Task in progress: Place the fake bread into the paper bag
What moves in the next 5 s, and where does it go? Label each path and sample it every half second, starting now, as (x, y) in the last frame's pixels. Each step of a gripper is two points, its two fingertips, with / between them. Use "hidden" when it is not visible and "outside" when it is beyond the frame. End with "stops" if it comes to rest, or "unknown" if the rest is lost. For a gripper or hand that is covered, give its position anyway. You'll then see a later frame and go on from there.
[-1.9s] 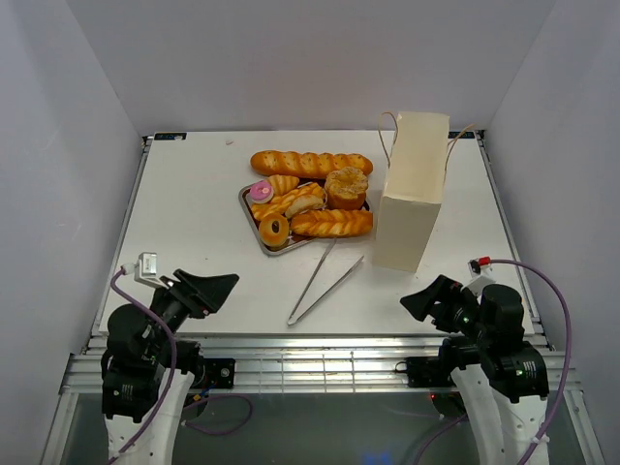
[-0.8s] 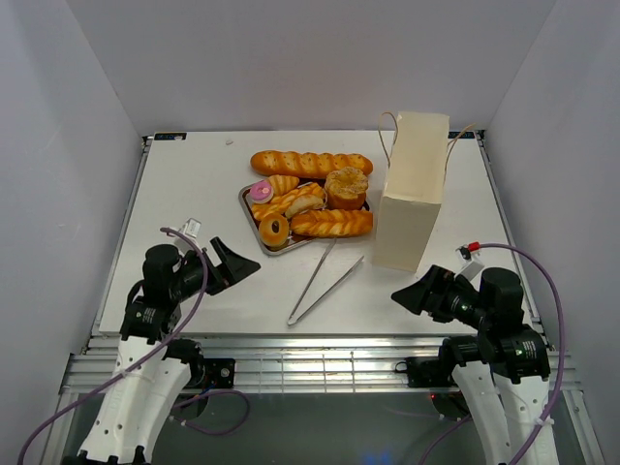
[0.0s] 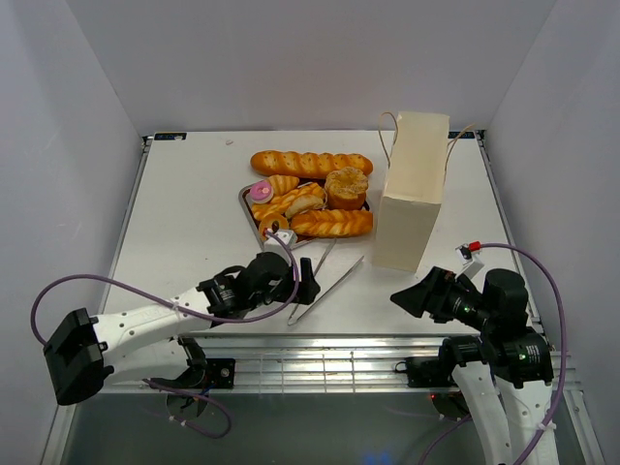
robot's left gripper: (289, 282)/(317, 287) (302, 270)/(328, 283) (305, 276)/(330, 291) (307, 279)/(331, 294) (310, 276)/(332, 289) (305, 282)/(322, 292) (308, 287)/(324, 296) (311, 280)/(326, 289) (308, 281)/(325, 289) (301, 283)/(325, 295) (296, 294)/(319, 305)

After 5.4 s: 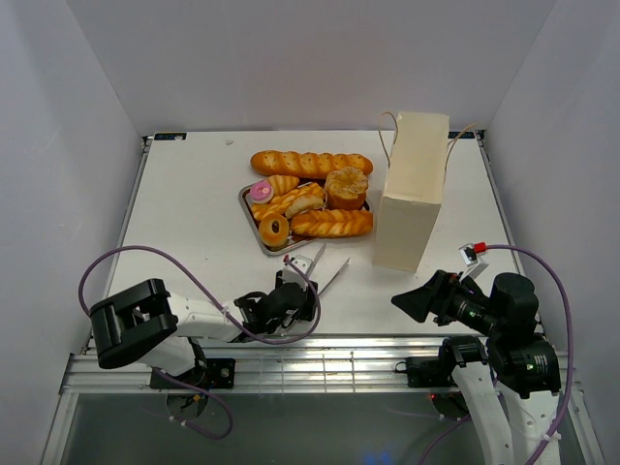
metal tongs: (311, 289) (320, 288) (301, 258) (291, 249) (288, 252) (289, 243) (283, 228) (265, 219) (236, 211) (226, 209) (230, 217)
robot's left gripper: (300, 294)/(318, 300) (303, 298)/(318, 305) (296, 259)/(309, 262) (277, 247)/(288, 244) (282, 262)/(287, 253) (285, 266)/(288, 256) (274, 226)/(281, 219) (255, 224)/(268, 217) (229, 220)/(242, 212) (214, 221)/(223, 210) (226, 229)/(231, 217)
robot's right gripper: (392, 297)/(411, 297) (392, 298)/(411, 297) (393, 297)/(411, 296) (393, 291)/(412, 290) (394, 290)/(412, 289) (396, 283)/(417, 283) (430, 211)/(464, 220) (434, 183)/(472, 192) (434, 182)/(465, 189) (440, 194)/(449, 196) (447, 194)/(447, 194)

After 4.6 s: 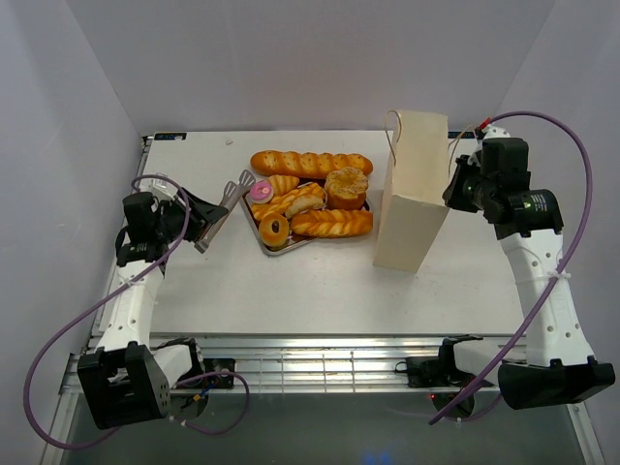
metal tongs: (224, 208) (232, 220) (240, 227) (242, 224) (242, 224) (235, 214) (232, 224) (241, 241) (244, 244) (249, 245) (251, 249)
robot's left gripper: (218, 220)/(226, 209) (226, 229)/(231, 217) (237, 241)/(238, 226) (239, 236)/(237, 221) (240, 237)/(237, 221) (236, 230)/(235, 217) (223, 230)/(229, 219) (239, 250)/(251, 242) (237, 252)/(250, 245) (240, 252)/(254, 245) (245, 256)/(256, 250)

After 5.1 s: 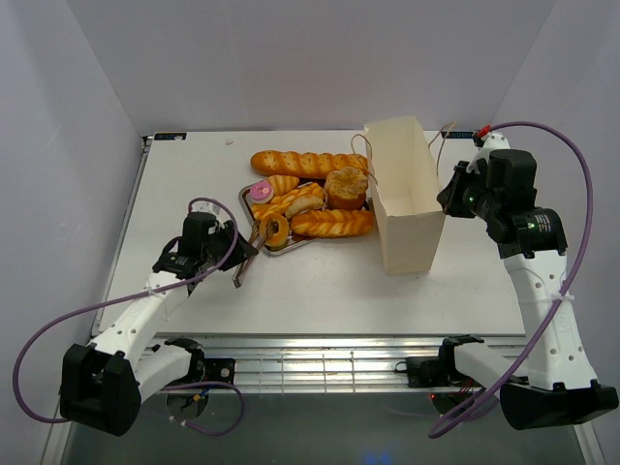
metal tongs: (252, 250) (267, 210) (282, 169) (332, 138) (353, 121) (361, 133) (364, 146) (356, 142) (324, 124) (272, 156) (262, 250)
golden ring-shaped bread: (274, 230) (298, 182) (322, 134) (377, 104) (396, 84) (403, 101) (400, 121) (397, 206) (398, 212) (401, 216) (402, 218)
robot's left gripper: (246, 256)/(255, 251) (244, 245)/(252, 241) (251, 182)/(258, 179) (331, 148)/(338, 148) (342, 129)/(350, 128) (353, 140)/(361, 139) (352, 153)/(365, 152) (349, 152)/(366, 150) (335, 140)/(352, 137) (251, 160)/(271, 156) (217, 218)/(237, 210)

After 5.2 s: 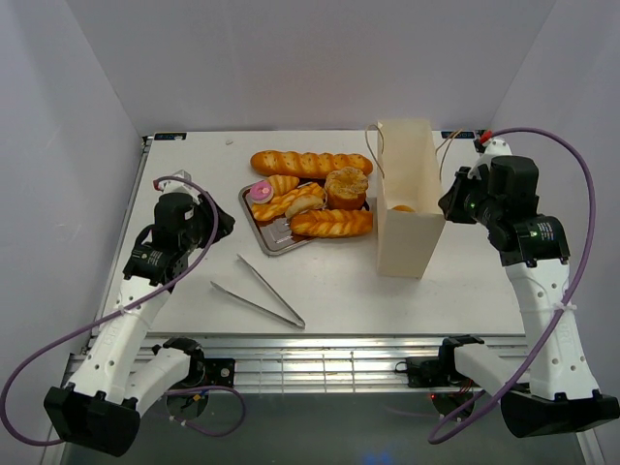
metal tongs: (261, 294) (253, 305) (253, 305) (254, 303) (234, 282) (222, 259) (215, 239) (215, 239) (215, 239) (213, 226) (209, 202)
paper bag: (409, 198) (409, 199) (409, 200) (408, 200) (407, 200) (404, 200) (400, 200) (394, 201) stops
robot's left gripper: (217, 226)/(233, 219) (239, 264)/(253, 253) (241, 288)/(255, 272) (240, 288)/(251, 277) (238, 250)/(238, 250) (218, 219)/(219, 219) (186, 204)/(217, 199) (192, 257)/(220, 244) (203, 269)/(230, 258) (211, 260)/(223, 255) (200, 212)/(210, 207)
robot's right gripper: (440, 201)/(440, 201) (438, 203)/(438, 203) (435, 202)/(435, 202) (436, 202)/(436, 202) (435, 204)/(435, 204) (430, 206)/(430, 206) (425, 209)/(425, 209) (414, 211)/(414, 211) (411, 213)/(411, 213) (413, 212)/(413, 212) (416, 211)/(416, 211)

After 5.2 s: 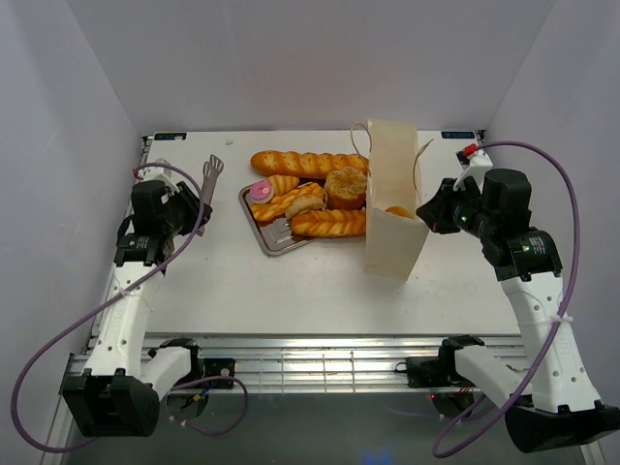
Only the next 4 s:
metal tongs: (207, 194) (216, 208) (226, 222) (232, 228) (213, 226) (198, 230) (220, 242) stops
robot's left gripper: (199, 213)/(208, 208) (216, 231)/(219, 227) (219, 239)/(223, 233) (222, 249)/(228, 239) (207, 250)/(214, 241) (191, 247)/(204, 239) (202, 260)/(220, 251) (203, 258)/(226, 247) (215, 250)/(239, 243)

